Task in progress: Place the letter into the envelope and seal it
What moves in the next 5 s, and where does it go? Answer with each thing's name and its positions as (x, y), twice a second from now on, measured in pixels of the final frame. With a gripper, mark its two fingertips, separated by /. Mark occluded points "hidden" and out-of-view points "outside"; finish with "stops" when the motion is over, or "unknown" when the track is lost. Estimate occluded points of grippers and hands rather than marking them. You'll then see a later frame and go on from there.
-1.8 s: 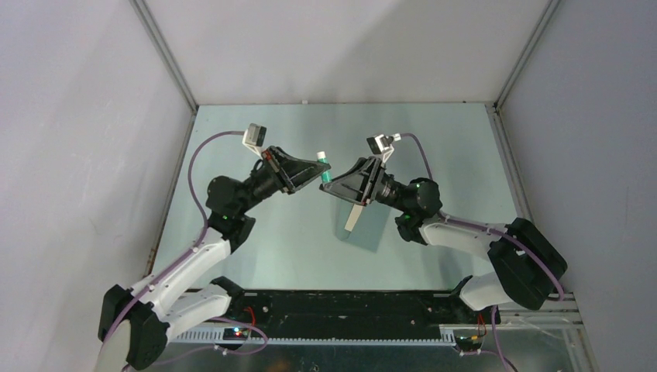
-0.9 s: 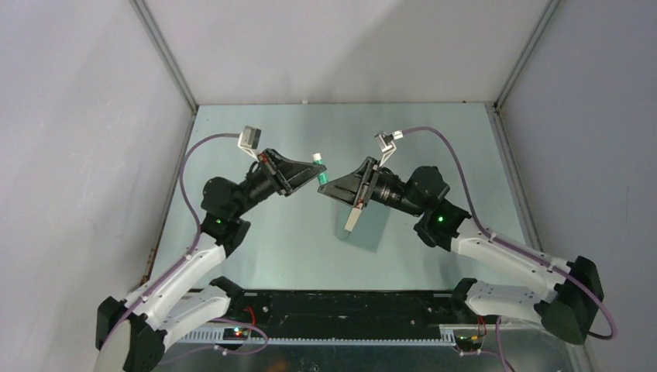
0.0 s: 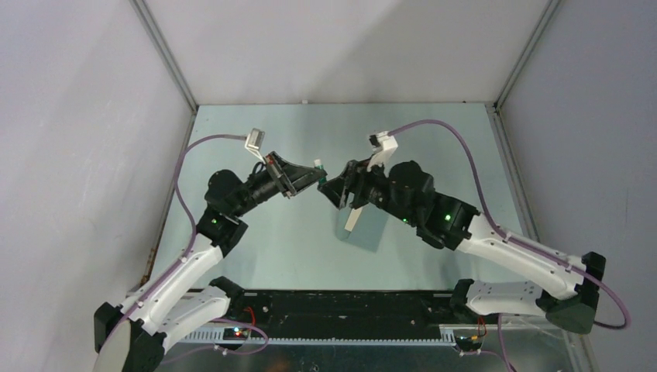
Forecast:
green and white glue stick: (321, 176) (321, 188) (320, 194) (319, 191) (319, 190) (319, 187) (318, 178) (315, 172) stops
robot's left gripper: (325, 171)/(325, 171) (329, 182)/(328, 183) (326, 191)/(325, 194) (325, 184)/(324, 188) (326, 184)/(324, 187) (326, 183)/(324, 187) (324, 174)/(323, 176) (317, 163)/(318, 165) stops
robot's right gripper: (320, 185)/(335, 180) (344, 204)/(342, 196) (339, 216)/(332, 203) (323, 212)/(316, 201) (321, 208)/(316, 200) (318, 205)/(315, 201) (318, 195)/(318, 191) (308, 185)/(313, 181) (311, 181)/(318, 177) (336, 182)/(348, 170) (324, 191)/(321, 182)

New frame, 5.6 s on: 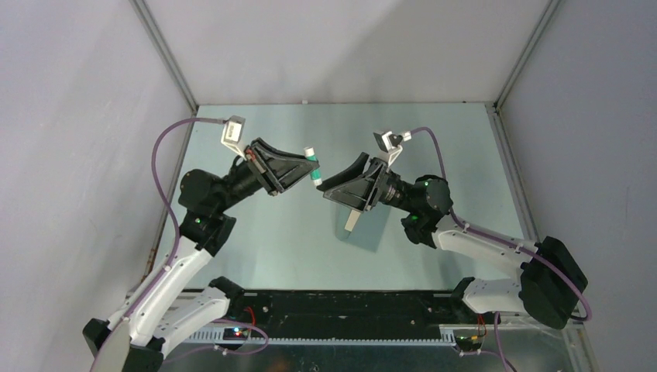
robot's left gripper: (317, 160)/(318, 161) (318, 160)/(318, 162) (317, 160)/(318, 161) (317, 160)/(318, 161) (317, 161)/(317, 162) (317, 161)/(317, 163) (316, 162)/(317, 163) (317, 166)/(317, 168) (318, 168)/(317, 171) (319, 174)/(318, 176) (320, 173)/(320, 176)
robot's right gripper: (324, 191)/(318, 184) (316, 197)/(315, 189) (298, 195)/(307, 182) (304, 197)/(319, 184) (312, 186)/(331, 174) (309, 184)/(319, 177) (313, 183)/(315, 182) (315, 188)/(316, 186) (312, 193)/(310, 191) (322, 193)/(312, 187) (322, 208)/(330, 187)

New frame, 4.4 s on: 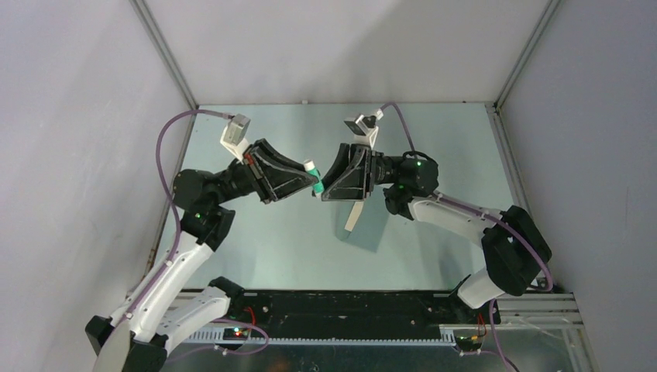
robot's right gripper: (321, 195)/(313, 191) (326, 202)/(329, 183) (304, 214)/(323, 193) (314, 195)/(322, 187) (316, 193)/(320, 188) (318, 195)/(318, 191) (311, 197)/(308, 194) (317, 198)/(309, 193) (316, 208)/(326, 191) (304, 204)/(323, 184) (307, 200)/(320, 186)

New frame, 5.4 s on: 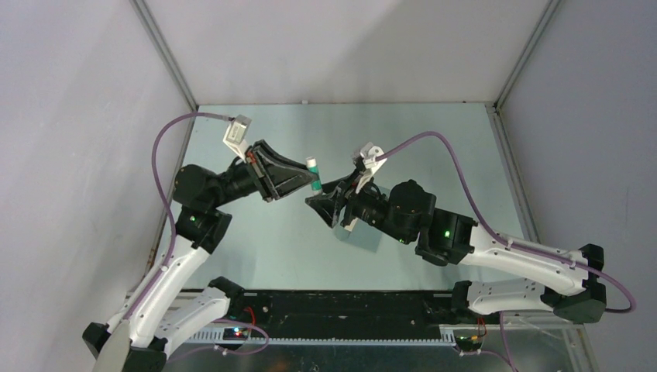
robot's right gripper: (306, 198)/(319, 186) (313, 190)/(313, 190) (311, 190)/(325, 178) (311, 193)/(325, 182) (304, 201)/(316, 187) (301, 195)/(310, 185) (302, 193)/(308, 185) (302, 191)/(306, 187) (309, 191)/(310, 186) (304, 195)/(303, 191) (307, 195)/(301, 190)

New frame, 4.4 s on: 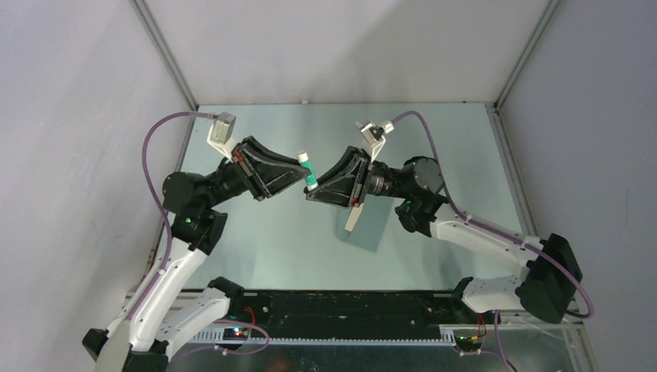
robot's right gripper: (305, 193)/(304, 190) (306, 194)/(303, 191) (304, 211)/(308, 193) (296, 200)/(308, 185) (297, 198)/(309, 184) (299, 195)/(308, 183) (303, 190)/(304, 188) (306, 189)/(307, 186) (298, 191)/(297, 188) (304, 192)/(302, 191) (314, 198)/(305, 186)

